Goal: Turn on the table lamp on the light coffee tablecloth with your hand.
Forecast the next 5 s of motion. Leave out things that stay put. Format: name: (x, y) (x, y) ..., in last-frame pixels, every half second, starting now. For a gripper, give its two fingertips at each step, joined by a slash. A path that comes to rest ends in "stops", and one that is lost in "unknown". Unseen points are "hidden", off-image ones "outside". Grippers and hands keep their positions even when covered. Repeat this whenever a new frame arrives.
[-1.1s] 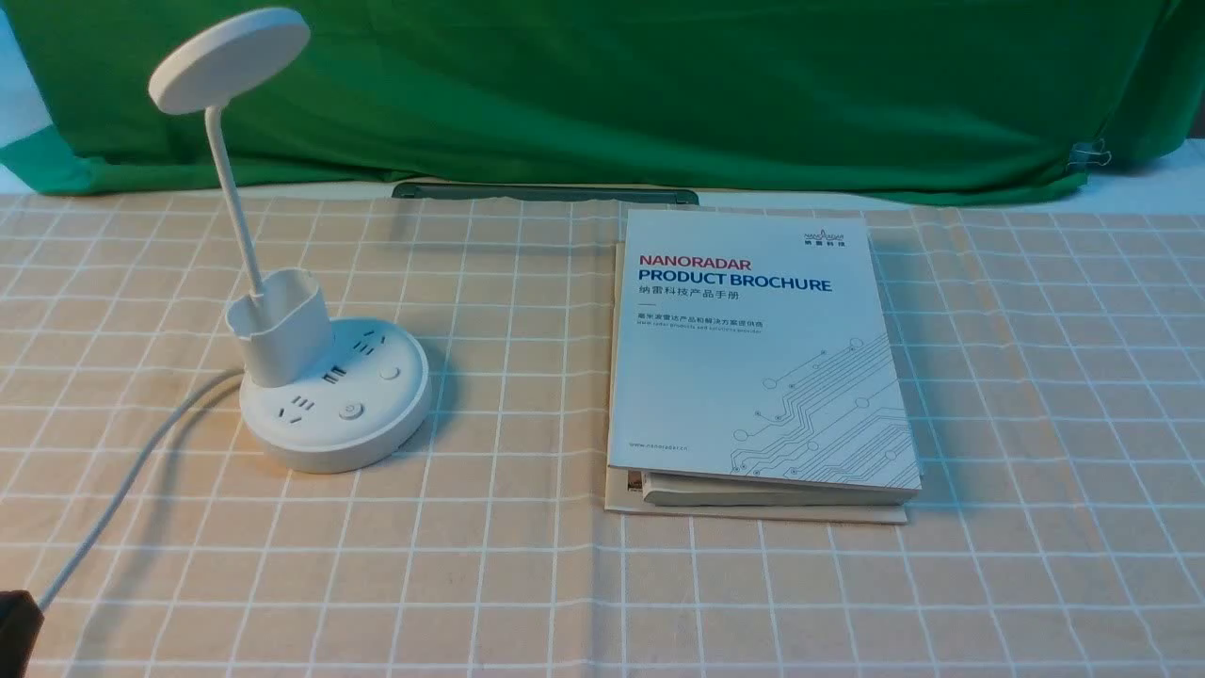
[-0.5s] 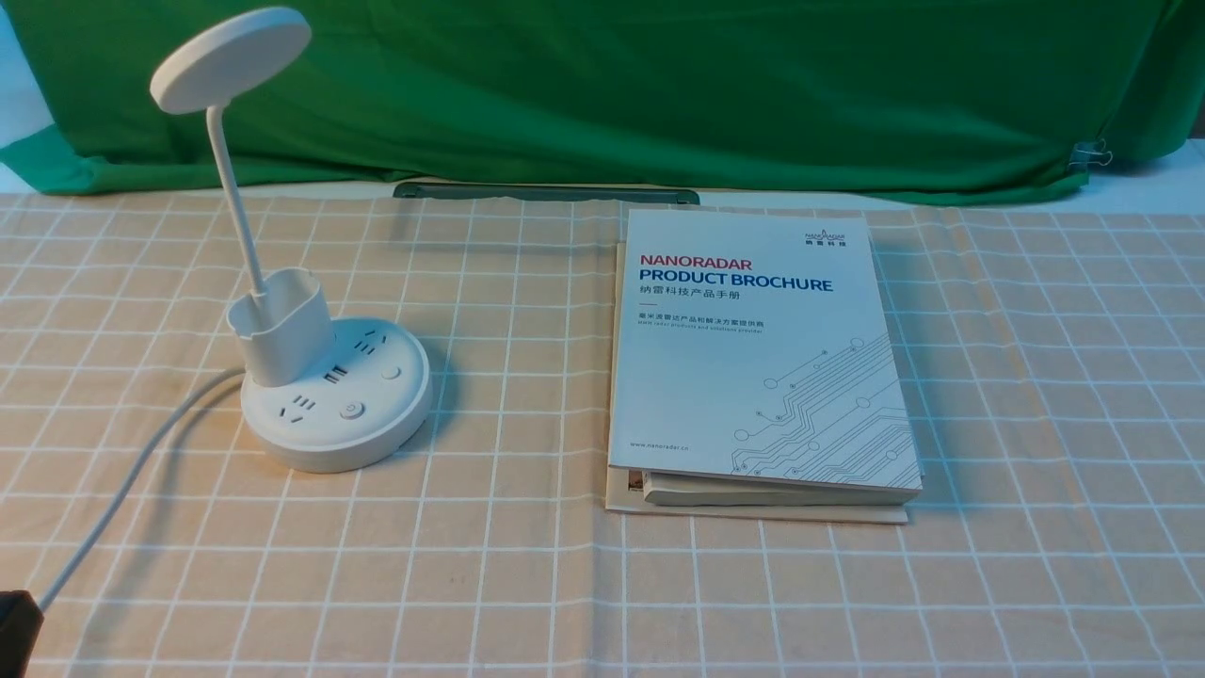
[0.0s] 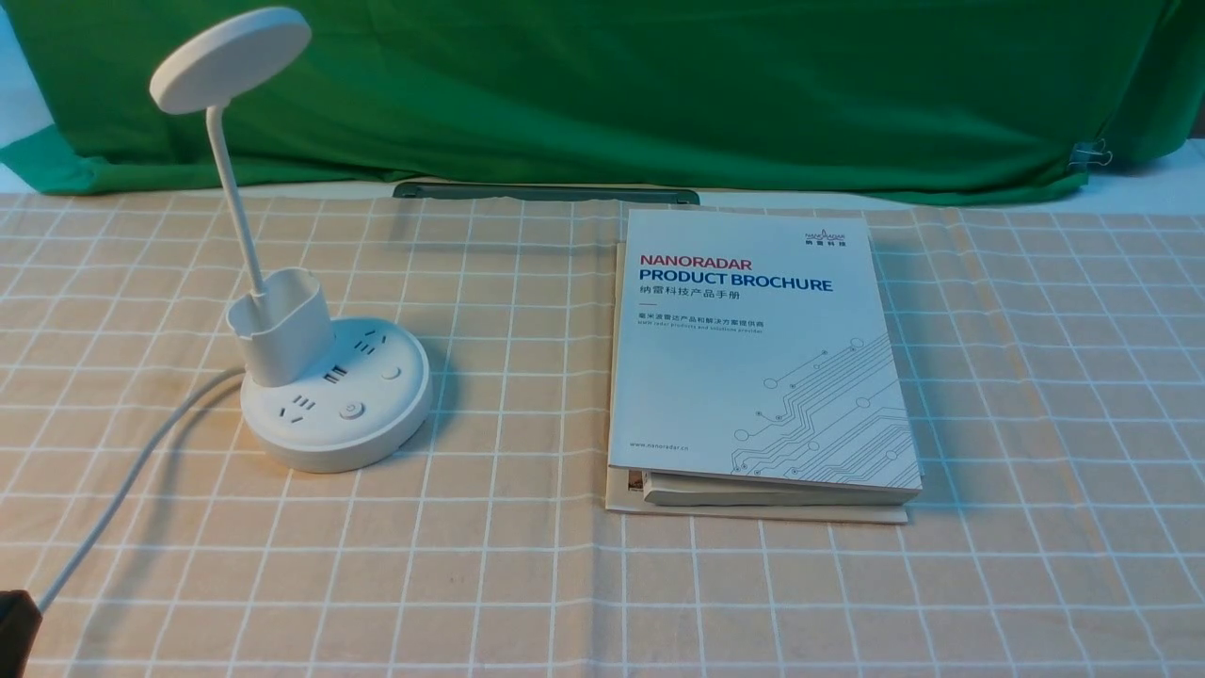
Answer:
robot's left gripper: (24, 589)/(25, 589) outside outside (130, 370)/(131, 370) (426, 397)/(426, 397) (388, 333)/(389, 333) (392, 315)/(392, 315) (393, 328)/(394, 328) (398, 344)/(399, 344) (399, 339)/(400, 339) (508, 383)/(509, 383)

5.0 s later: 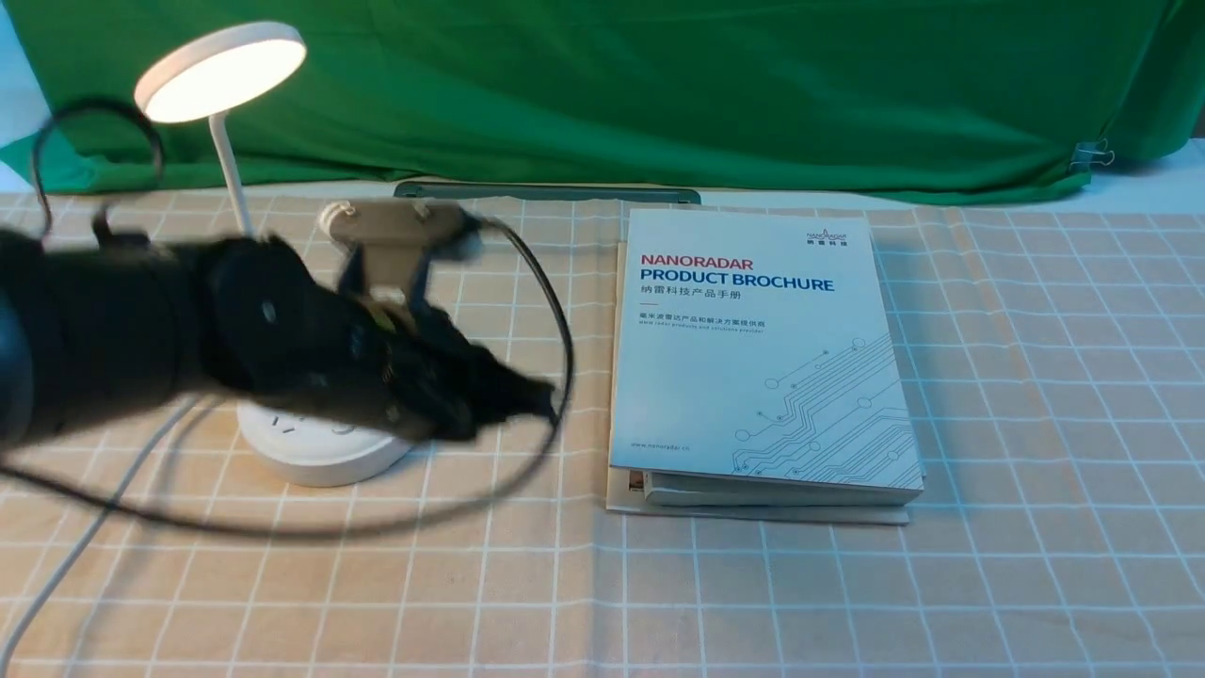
robot's left gripper: (508, 383)/(509, 383) (600, 387)/(601, 388) (568, 377)/(568, 378) (427, 453)/(428, 454) (213, 520)/(214, 520) (79, 546)/(80, 546) (108, 607)/(109, 608) (87, 602)/(88, 602) (68, 585)/(69, 585) stops

